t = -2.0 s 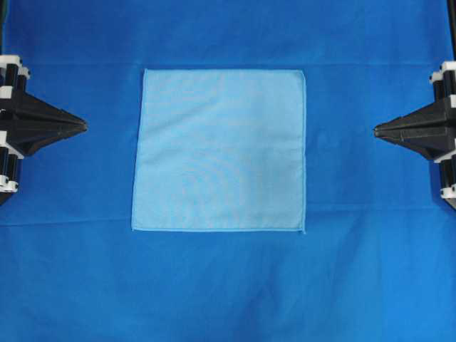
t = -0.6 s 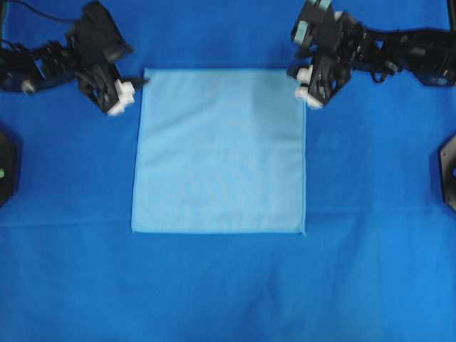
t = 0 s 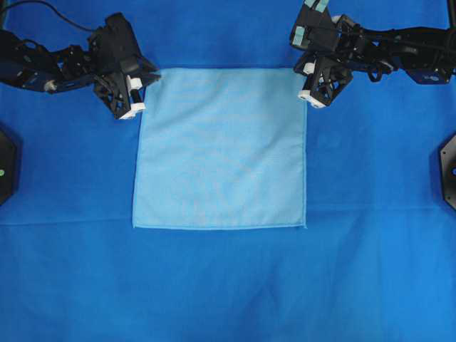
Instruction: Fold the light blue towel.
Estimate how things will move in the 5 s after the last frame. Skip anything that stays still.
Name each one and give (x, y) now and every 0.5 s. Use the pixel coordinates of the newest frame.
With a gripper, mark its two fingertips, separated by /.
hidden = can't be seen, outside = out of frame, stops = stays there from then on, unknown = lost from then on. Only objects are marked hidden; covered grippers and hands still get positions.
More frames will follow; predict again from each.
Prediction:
light blue towel: (221, 149) (220, 146) (219, 153) (219, 168) (220, 179) stops
robot's left gripper: (149, 69)/(153, 79) (146, 67)/(148, 73) (147, 68)/(149, 74) (149, 140)/(149, 146) (147, 200)/(146, 206) (151, 209)/(150, 215) (158, 184)/(149, 229) (151, 128)/(152, 169) (150, 126)/(152, 163) (148, 139)/(149, 154) (145, 146)/(145, 152)
robot's right gripper: (293, 70)/(298, 60) (293, 64)/(298, 53) (290, 69)/(295, 58) (288, 136)/(291, 124) (290, 195)/(292, 183) (288, 205)/(289, 193) (288, 215)/(292, 174) (286, 144)/(299, 108) (290, 152)/(302, 117) (291, 148)/(299, 125) (293, 146)/(297, 135)

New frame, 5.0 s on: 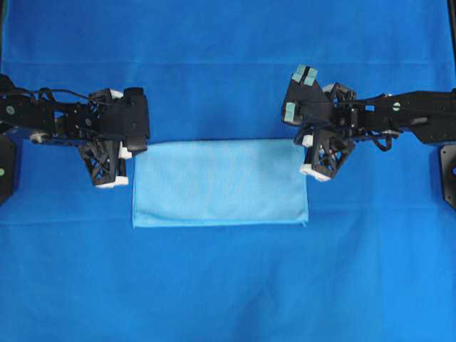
light blue towel: (220, 182) (224, 161) (224, 141) (238, 136) (250, 129) (266, 129) (318, 123) (301, 128) (266, 135) (260, 139) (256, 141)
robot's left gripper: (145, 146)/(145, 152) (147, 132)/(147, 138) (138, 127)/(138, 134) (172, 171)/(170, 179) (231, 212)/(229, 220) (256, 206)/(254, 214) (342, 214)/(339, 221) (287, 212)/(286, 219) (240, 211)/(238, 218) (242, 198)/(233, 240) (214, 190)/(204, 234)
robot's right gripper: (293, 146)/(297, 135) (301, 131)/(305, 119) (312, 119)/(316, 106) (296, 66)/(302, 53) (254, 25)/(260, 11) (260, 18)/(266, 5) (316, 23)/(323, 10) (274, 33)/(279, 20) (236, 44)/(241, 31) (233, 56)/(246, 23) (245, 59)/(261, 19)

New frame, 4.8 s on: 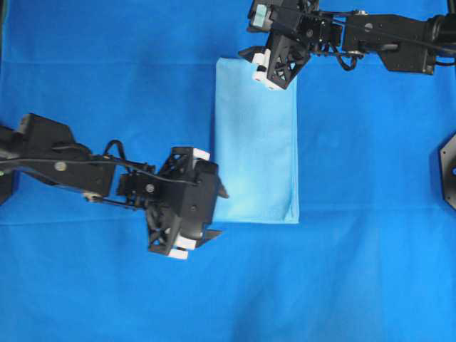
light blue towel: (256, 141) (256, 141) (256, 141) (256, 141) (256, 141) (256, 141) (255, 139) (256, 135) (256, 141) (256, 150) (256, 166)
robot's left gripper: (232, 194)/(222, 238) (201, 178)/(192, 224) (160, 140)/(155, 188) (161, 130)/(158, 177) (199, 59)/(210, 99) (211, 36)/(226, 69) (220, 55)/(223, 64) (226, 53)/(228, 58) (225, 50)/(227, 55) (218, 84)/(219, 90) (212, 172)/(212, 178)
robot's right gripper: (235, 58)/(250, 19) (268, 82)/(284, 43) (329, 137)/(338, 96) (328, 134)/(337, 92) (298, 80)/(316, 44) (279, 74)/(297, 42) (281, 71)/(290, 54) (287, 67)/(293, 56) (287, 58)/(293, 47) (292, 90)/(298, 77) (291, 160)/(295, 146)

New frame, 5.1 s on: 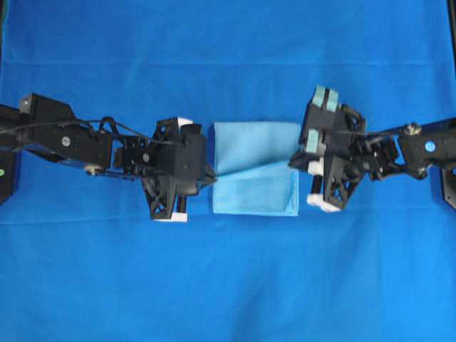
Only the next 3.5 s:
robot's left gripper: (211, 180)/(211, 186) (212, 192)/(211, 199) (215, 179)/(210, 214) (213, 177)/(209, 211) (173, 165)/(165, 204) (93, 141)/(86, 181) (71, 141)/(64, 178) (71, 141)/(65, 178)
robot's right gripper: (291, 170)/(295, 155) (290, 187)/(294, 173) (278, 210)/(287, 169) (279, 221)/(286, 180) (327, 188)/(334, 141) (389, 162)/(394, 115) (389, 168)/(393, 124) (389, 168)/(393, 124)

